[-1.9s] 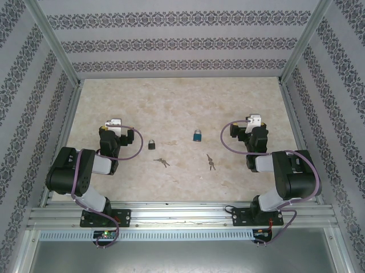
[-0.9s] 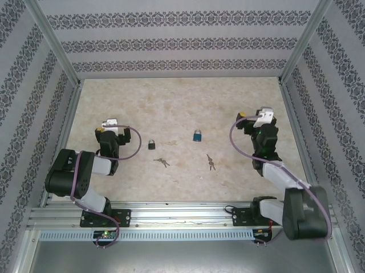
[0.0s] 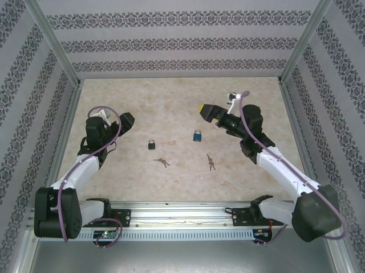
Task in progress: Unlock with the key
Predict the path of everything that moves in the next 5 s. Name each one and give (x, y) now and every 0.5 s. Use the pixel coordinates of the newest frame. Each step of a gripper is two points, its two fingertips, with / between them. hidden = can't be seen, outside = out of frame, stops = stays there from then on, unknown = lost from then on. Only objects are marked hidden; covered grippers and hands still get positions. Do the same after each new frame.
silver key bunch: (162, 162) (162, 162) (162, 162) (162, 162) (162, 162) hidden (161, 144) (162, 142) (162, 143) (161, 143) (159, 140)
robot's left gripper: (120, 125)/(132, 116) (129, 153)/(136, 145) (129, 159)/(136, 150) (128, 159)/(136, 150) (128, 162)/(136, 152) (128, 162)/(136, 152) (137, 151)/(141, 146) (150, 141)/(155, 136) (157, 139)/(159, 137) (159, 137)/(159, 137) (154, 132)/(154, 132)
robot's right gripper: (200, 107)/(209, 110) (167, 134)/(172, 134) (158, 156)/(163, 154) (158, 160)/(163, 157) (159, 162)/(161, 160) (162, 161)/(162, 161) (162, 145)/(162, 145) (164, 143)/(164, 143) (163, 145)/(164, 145) (164, 146)/(164, 146) (164, 145)/(171, 139)

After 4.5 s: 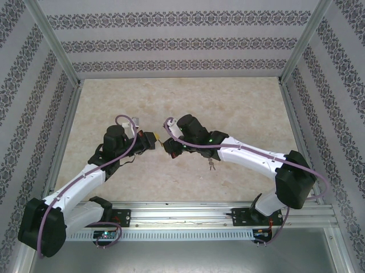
silver key bunch: (161, 143) (159, 140) (154, 143) hidden (161, 140) (165, 139) (168, 140) (167, 141) (168, 141) (166, 138) (168, 131)
robot's left gripper: (159, 137)/(159, 137) (154, 132)/(154, 132) (152, 135)/(152, 135) (152, 135)/(152, 135) (149, 136)/(153, 132) (149, 127)/(151, 126) (161, 128)/(163, 126) (165, 130)/(168, 129) (165, 131)/(167, 131) (167, 132)/(167, 132) (165, 124)/(165, 124)
robot's right gripper: (164, 146)/(164, 146) (163, 145)/(171, 139) (154, 149)/(163, 138) (156, 144)/(158, 141) (158, 143)/(158, 143) (169, 136)/(169, 136) (167, 140)/(167, 140) (166, 141)/(166, 141) (167, 140)/(167, 140) (167, 138)/(168, 138) (181, 120)/(186, 119)

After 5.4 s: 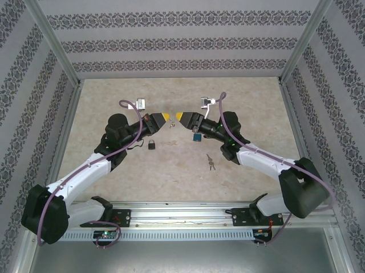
silver key bunch: (172, 122) (170, 122) (169, 121) (171, 123) (173, 127) (175, 130) (176, 130) (176, 131) (175, 131) (174, 128) (171, 127)
robot's left gripper: (169, 116)/(169, 116) (169, 115)/(169, 115) (165, 113)/(165, 113) (164, 115)/(165, 114) (170, 121)/(173, 120) (171, 124)/(173, 123) (171, 123)/(172, 123) (172, 123)/(172, 122) (170, 123)/(170, 123) (168, 121)/(168, 121) (166, 119)/(166, 119)
robot's right gripper: (177, 115)/(179, 116) (170, 118)/(171, 118) (169, 118)/(170, 119) (170, 120)/(170, 120) (174, 123)/(174, 123) (176, 126)/(176, 126) (176, 127)/(177, 127) (176, 129)/(176, 129) (177, 121)/(178, 121) (172, 124)/(173, 124) (170, 126)/(171, 126)

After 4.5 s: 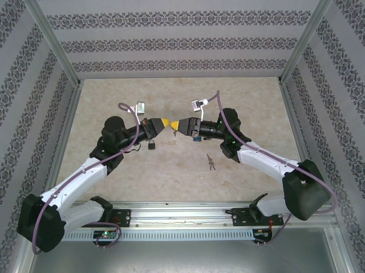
silver key bunch: (174, 128) (171, 127) (170, 127) (180, 122) (187, 127) (192, 133) (192, 134) (193, 134) (193, 134) (185, 128) (176, 121)
black padlock: (152, 144) (152, 144) (152, 144) (152, 144) (152, 144) (152, 144) (152, 144) (153, 142) (155, 139) (152, 127) (150, 116)
robot's left gripper: (168, 121)/(168, 121) (166, 119)/(166, 119) (165, 119)/(165, 119) (150, 125)/(159, 119) (143, 136)/(153, 132) (146, 140)/(156, 139) (148, 146)/(157, 145) (150, 145)/(155, 145) (152, 139)/(157, 138) (150, 117)/(153, 114) (148, 113)/(150, 109)
robot's right gripper: (172, 124)/(173, 124) (170, 126)/(171, 126) (170, 126)/(170, 126) (180, 122)/(180, 122) (191, 130)/(191, 130) (193, 133)/(194, 133) (193, 133)/(193, 133) (194, 134)/(194, 134) (194, 134)/(195, 134) (188, 126)/(188, 126) (178, 121)/(178, 121)

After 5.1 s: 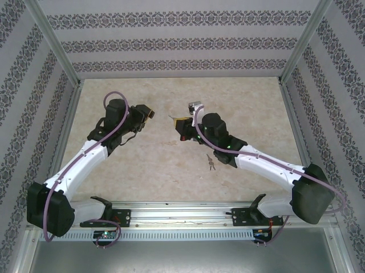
silver key bunch: (175, 119) (169, 118) (163, 117) (162, 118) (161, 118) (162, 117) (161, 116) (159, 115) stops
black padlock: (149, 114) (151, 113) (152, 112) (152, 111) (152, 110) (153, 110) (153, 109) (151, 108) stops
robot's left gripper: (148, 114)/(150, 110) (150, 112)/(151, 108) (151, 112)/(152, 108) (151, 112)/(152, 108) (151, 111)/(152, 107) (152, 111)/(152, 107) (152, 110)/(153, 106) (151, 108)/(152, 105) (149, 107)/(151, 103) stops
robot's right gripper: (175, 121)/(175, 121) (162, 122)/(163, 122) (162, 118)/(163, 118) (162, 119)/(162, 119) (162, 120)/(162, 120) (163, 119)/(163, 119) (162, 117)/(162, 117) (160, 116)/(160, 116) (158, 115)/(158, 115) (157, 114)/(158, 114) (160, 114)/(161, 114)

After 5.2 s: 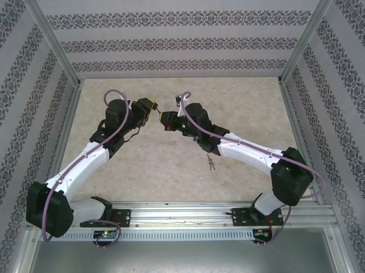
silver key bunch: (160, 113) (160, 114) (160, 114) (160, 114) (160, 114) (160, 115) (157, 114) (156, 114) (154, 114) (153, 115) (152, 117)
robot's left gripper: (152, 106)/(153, 103) (152, 108)/(153, 104) (152, 108)/(154, 105) (152, 108)/(153, 104) (151, 108)/(153, 105) (152, 108)/(153, 104) (149, 108)/(150, 104) (146, 109)/(148, 105) stops
robot's right gripper: (161, 115)/(161, 115) (161, 116)/(162, 116) (163, 115)/(163, 115) (162, 114)/(162, 114) (160, 116)/(160, 116) (160, 116)/(161, 116) (160, 114)/(160, 114) (157, 114)/(157, 114) (156, 114)/(156, 115) (154, 116)/(154, 116) (152, 119)/(152, 119)

